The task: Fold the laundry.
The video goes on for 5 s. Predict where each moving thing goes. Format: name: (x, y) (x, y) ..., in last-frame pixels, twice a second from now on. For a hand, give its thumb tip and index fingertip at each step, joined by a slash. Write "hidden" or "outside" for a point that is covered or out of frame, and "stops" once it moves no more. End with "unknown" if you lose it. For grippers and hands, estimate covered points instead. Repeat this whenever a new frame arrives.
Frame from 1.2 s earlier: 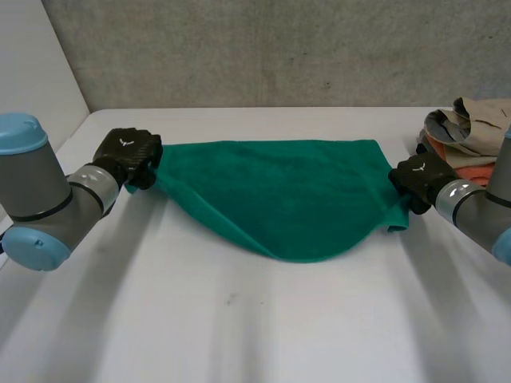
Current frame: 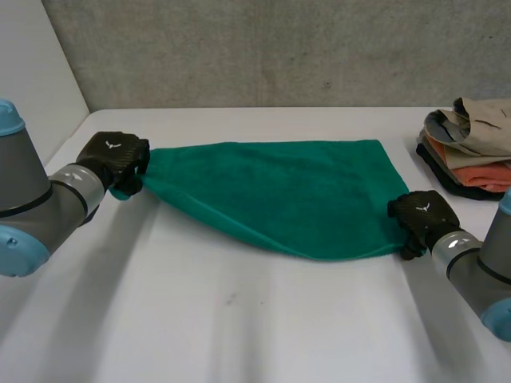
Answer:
green towel: (278, 194) (276, 196) (273, 205) (280, 232) (286, 259) (257, 236) (205, 181) (194, 170) stops
left robot hand: (134, 187)/(141, 176) (124, 201)/(130, 191) (110, 223)/(117, 213) (104, 237)/(111, 227) (98, 251)/(106, 242) (90, 190)/(98, 180) (82, 80)/(88, 67) (81, 60)/(88, 47) (83, 62)/(91, 49) (84, 67)/(92, 53) (84, 73)/(92, 59)
right robot hand: (406, 255)/(402, 233) (416, 254)/(408, 233) (420, 268)/(405, 235) (442, 277)/(420, 246) (464, 286)/(435, 257) (415, 289)/(386, 251) (319, 287)/(295, 232) (273, 273)/(253, 227) (241, 255)/(225, 226) (219, 248)/(206, 226) (222, 247)/(210, 222)

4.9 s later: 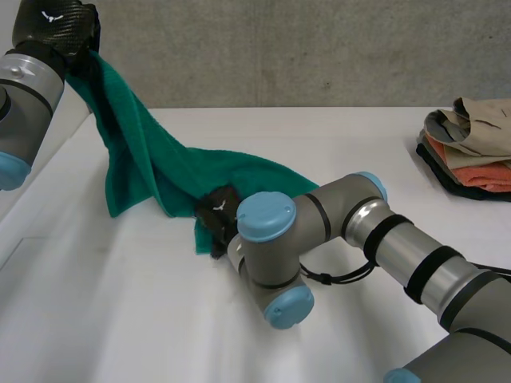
green towel: (194, 171) (194, 164) (215, 129) (235, 94) (257, 106) (265, 188) (258, 194) stops
left robot hand: (84, 72)/(91, 58) (86, 77)/(94, 64) (89, 81)/(96, 68) (91, 84)/(98, 73) (104, 123)/(111, 112) (121, 209)/(133, 186) (113, 229)/(133, 189) (117, 258)/(138, 221) (115, 234)/(132, 204) (113, 254)/(134, 217) (117, 236)/(125, 221)
right robot hand: (216, 255)/(204, 227) (246, 216)/(238, 203) (308, 181)/(300, 167) (369, 145)/(361, 132) (415, 151)/(407, 138) (410, 225)/(400, 210) (411, 231)/(401, 215) (410, 232)/(401, 217) (408, 238)/(400, 223) stops

